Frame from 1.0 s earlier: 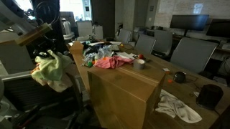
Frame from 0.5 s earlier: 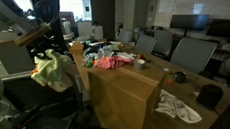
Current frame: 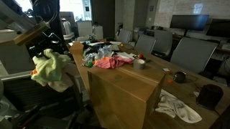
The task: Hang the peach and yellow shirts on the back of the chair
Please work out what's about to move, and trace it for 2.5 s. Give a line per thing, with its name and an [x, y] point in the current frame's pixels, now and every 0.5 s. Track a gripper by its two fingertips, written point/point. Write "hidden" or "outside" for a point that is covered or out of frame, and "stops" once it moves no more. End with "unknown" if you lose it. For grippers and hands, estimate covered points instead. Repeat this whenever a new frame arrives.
gripper: [63, 50]/[50, 59] [64, 45]/[52, 54] [64, 32]/[53, 42] [79, 16]/[68, 25] [107, 10]/[93, 20] [123, 21]/[107, 27]

